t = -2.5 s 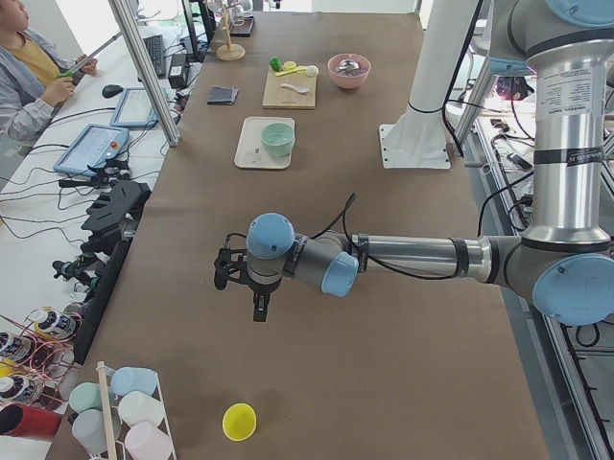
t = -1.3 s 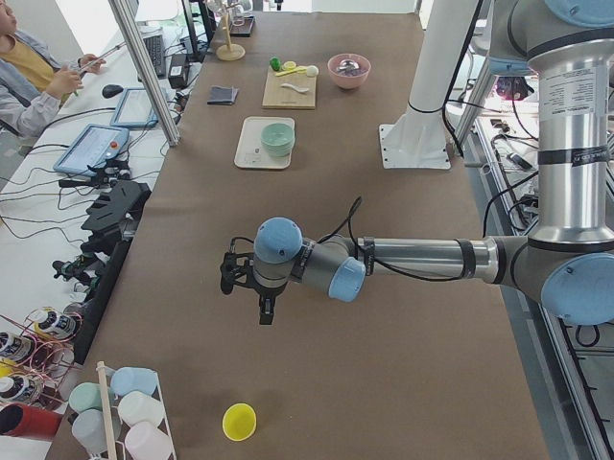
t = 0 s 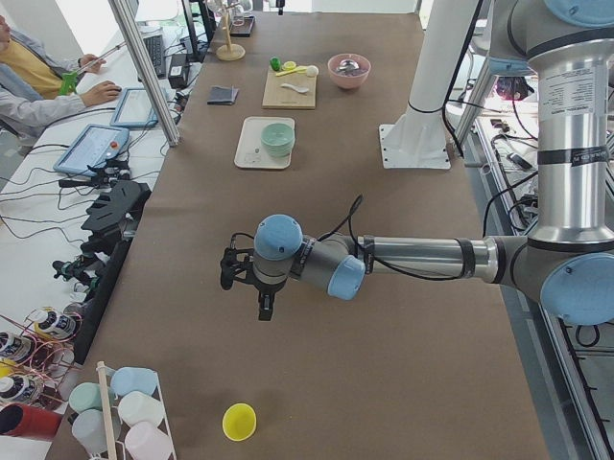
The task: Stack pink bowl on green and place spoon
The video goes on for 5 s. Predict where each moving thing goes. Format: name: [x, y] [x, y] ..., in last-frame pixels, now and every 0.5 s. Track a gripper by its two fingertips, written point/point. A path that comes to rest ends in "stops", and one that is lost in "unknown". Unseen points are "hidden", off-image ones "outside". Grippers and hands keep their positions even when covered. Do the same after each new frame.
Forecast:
small pink bowl: hidden hidden hidden hidden hidden hidden hidden [327, 257] [310, 227] [292, 196] [277, 152]
robot's left gripper: [264, 311]/[267, 278] [266, 311]/[270, 277] [268, 308]/[273, 275] [272, 302]/[276, 269] [282, 285]/[286, 254] [294, 283]/[299, 254] [317, 286]/[325, 260] [332, 288]/[340, 269] [331, 275]/[332, 273] [295, 211]/[295, 210] [272, 149]/[272, 148]
robot's right gripper: [281, 15]/[279, 8] [282, 16]/[280, 9] [282, 17]/[280, 10] [284, 23]/[281, 16] [285, 28]/[282, 21] [286, 39]/[284, 32] [286, 53]/[285, 47] [284, 57]/[283, 50] [282, 58]/[282, 52] [285, 69]/[287, 62] [292, 84]/[295, 76]

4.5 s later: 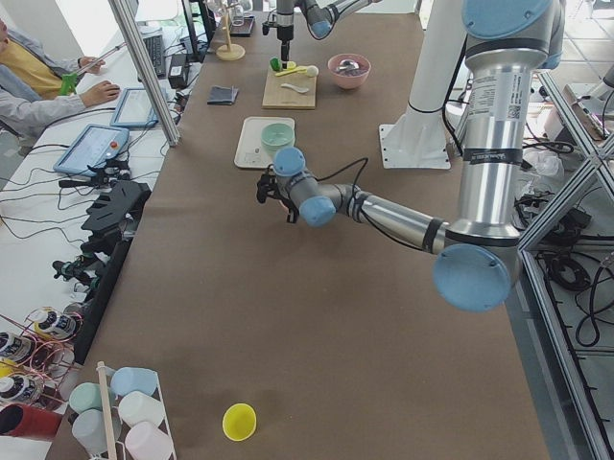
small pink bowl: [293, 198] [278, 154] [268, 122] [273, 126] [275, 132] [277, 135] [277, 135] hidden hidden hidden [277, 135]
white spoon: [296, 88] hidden hidden hidden hidden hidden hidden hidden hidden hidden [269, 128]
robot's left gripper: [297, 215]/[297, 214] [273, 151]/[273, 150] [270, 134]/[270, 134] [278, 136]/[278, 135] [279, 137]/[279, 136] [278, 143]/[278, 131] [278, 150]/[277, 133] [279, 180]/[284, 160] [277, 199]/[284, 178] [275, 204]/[282, 183] [270, 244]/[281, 221]
robot's right gripper: [285, 69]/[287, 62] [292, 83]/[295, 76] [294, 91]/[297, 83] [294, 92]/[297, 84] [295, 93]/[298, 85] [294, 92]/[296, 88] [289, 90]/[290, 89] [276, 108]/[278, 107] [271, 128]/[274, 126] [263, 115]/[271, 109] [268, 65]/[272, 59]

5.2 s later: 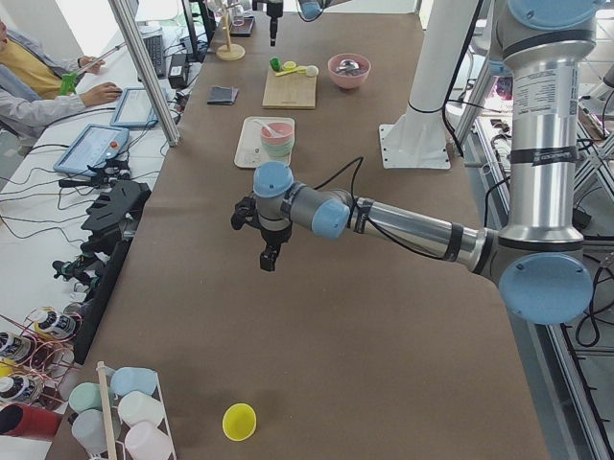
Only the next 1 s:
robot's left gripper: [272, 267]/[285, 242] [301, 317]/[313, 286] [305, 336]/[317, 304]
robot's right gripper: [273, 47]/[274, 39] [288, 22]/[284, 14] [293, 20]/[289, 13]

